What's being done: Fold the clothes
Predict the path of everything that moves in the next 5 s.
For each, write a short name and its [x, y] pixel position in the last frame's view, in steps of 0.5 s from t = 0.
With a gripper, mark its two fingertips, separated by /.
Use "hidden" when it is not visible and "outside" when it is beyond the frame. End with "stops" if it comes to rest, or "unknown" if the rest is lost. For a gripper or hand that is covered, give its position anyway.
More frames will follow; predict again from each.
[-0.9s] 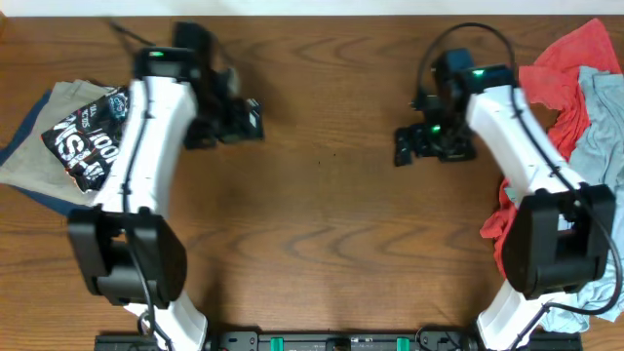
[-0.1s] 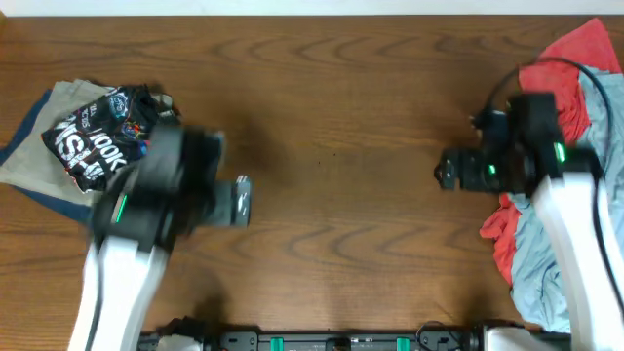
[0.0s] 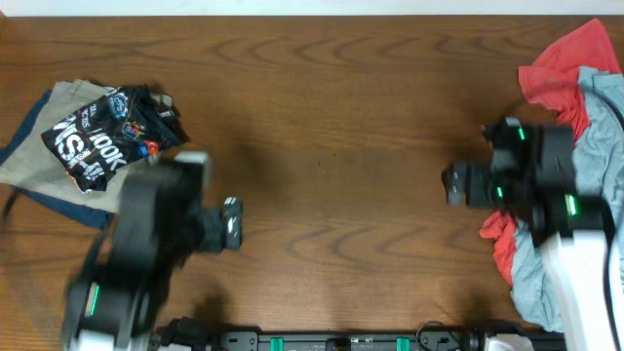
robot's left gripper: [186, 199]/[241, 204] [136, 259]/[202, 273] [144, 273]/[207, 285] [151, 283]/[211, 294] [151, 283]/[212, 294] [151, 283]/[212, 294] [151, 283]/[212, 294] [151, 283]/[212, 294] [147, 284]/[208, 291] [152, 249]/[212, 253] [166, 199]/[219, 199]
robot's right gripper: [446, 175]/[497, 175] [464, 212]/[522, 210] [462, 230]/[518, 229] [463, 225]/[521, 222] [454, 193]/[513, 182] [440, 200]/[493, 192] stops

